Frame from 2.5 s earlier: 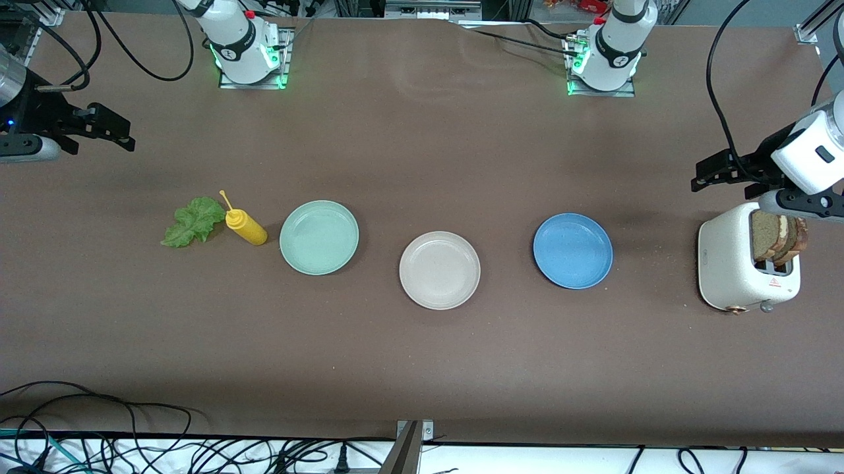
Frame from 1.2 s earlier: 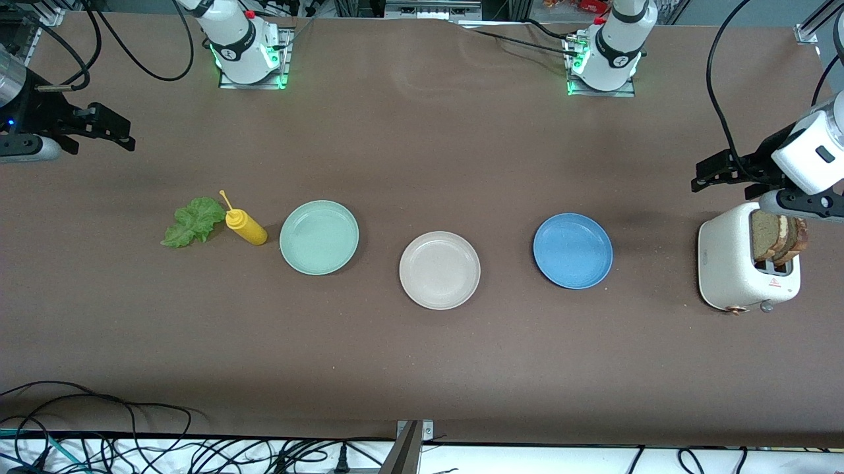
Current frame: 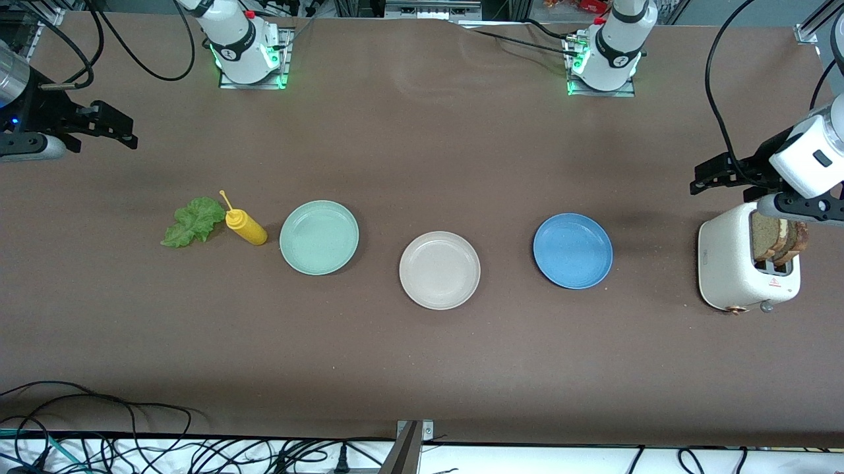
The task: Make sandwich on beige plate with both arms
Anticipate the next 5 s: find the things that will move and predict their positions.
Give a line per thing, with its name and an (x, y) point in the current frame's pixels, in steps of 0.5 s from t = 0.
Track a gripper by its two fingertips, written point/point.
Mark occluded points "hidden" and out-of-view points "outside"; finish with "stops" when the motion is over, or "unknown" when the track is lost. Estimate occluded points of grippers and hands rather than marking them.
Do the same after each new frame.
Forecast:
robot's left gripper: (693, 189)/(742, 196) (693, 189)/(742, 196) (693, 189)/(742, 196) (693, 189)/(742, 197) (693, 190)/(742, 197) (693, 190)/(742, 197) (692, 190)/(741, 197) (733, 216)/(781, 215) (752, 223)/(802, 223) (775, 234)/(825, 239) (764, 236)/(812, 243)

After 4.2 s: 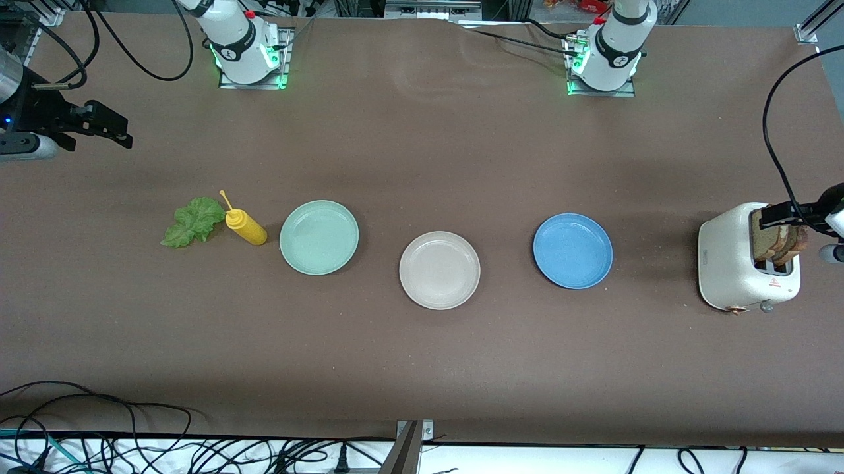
light brown bread slice: (768, 236) (768, 236) (768, 236) (768, 236) (768, 236) (768, 236) (768, 236) (780, 238) (775, 237) (761, 235) (746, 233)
robot's left gripper: (762, 224)/(813, 226) (774, 235)/(824, 241) (763, 237)/(810, 243) (749, 230)/(794, 236) (743, 230)/(786, 236) (748, 230)/(774, 234) (764, 232)/(770, 233) (787, 234)/(792, 235) (803, 225)/(808, 227) (784, 226)/(790, 228) (784, 226)/(790, 228)

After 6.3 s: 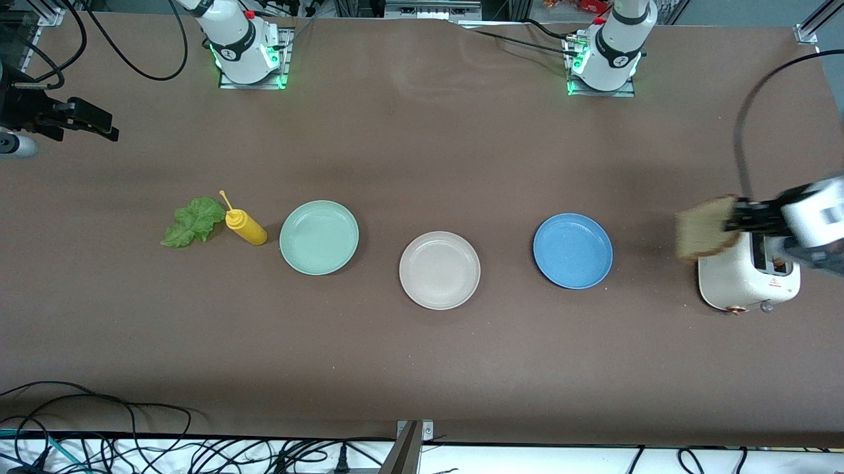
light brown bread slice: (708, 228) (661, 233) (610, 228) (547, 215) (494, 219) (461, 232) (444, 245) (429, 257) (438, 263) (443, 269) (443, 269)
robot's left gripper: (722, 226)/(726, 228) (667, 229)/(671, 231) (621, 225)/(624, 227) (551, 212)/(554, 214) (501, 215)/(504, 215) (453, 236)/(456, 236) (442, 255)/(444, 255) (437, 259)/(439, 258) (439, 265)/(456, 265) (459, 277)/(484, 277) (496, 275)/(523, 276)
robot's right gripper: (64, 136)/(115, 136) (63, 136)/(114, 136) (69, 136)/(119, 136) (69, 137)/(119, 136) (69, 137)/(119, 136) (69, 137)/(119, 137) (68, 137)/(118, 137) (66, 139)/(116, 140) (70, 144)/(119, 145) (71, 151)/(120, 153) (89, 171)/(134, 173)

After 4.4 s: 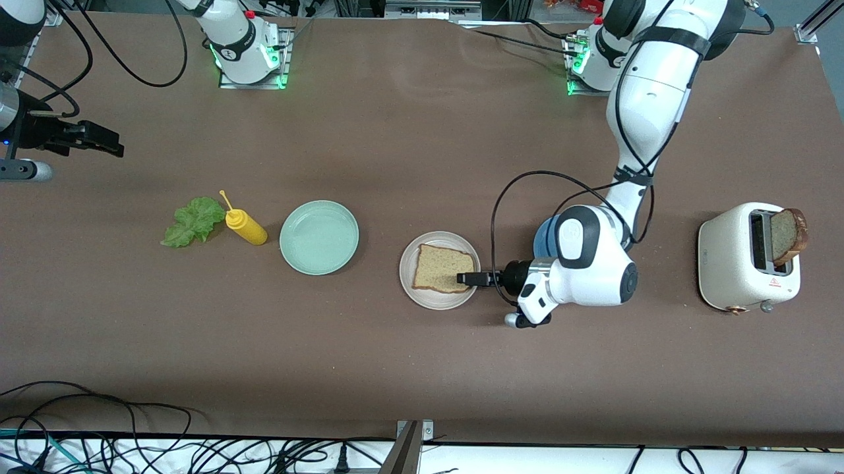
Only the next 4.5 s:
green lettuce leaf: (194, 221) (194, 221) (194, 221) (194, 221) (194, 221) (192, 221) (186, 221) (193, 217) (205, 211) (218, 205)
robot's left gripper: (456, 276)/(480, 276) (492, 276)/(518, 277) (541, 269)/(572, 274) (592, 266)/(629, 273) (654, 260)/(697, 264) (694, 243)/(744, 246) (706, 218)/(758, 221) (719, 197)/(772, 199) (724, 210)/(775, 210) (756, 224)/(808, 224)
robot's right gripper: (70, 151)/(120, 152) (87, 168)/(133, 170) (111, 195)/(151, 199) (145, 207)/(180, 211) (164, 219)/(197, 223) (173, 222)/(198, 225) (184, 226)/(186, 226) (158, 220)/(161, 220) (125, 202)/(127, 202) (194, 203)/(196, 204)

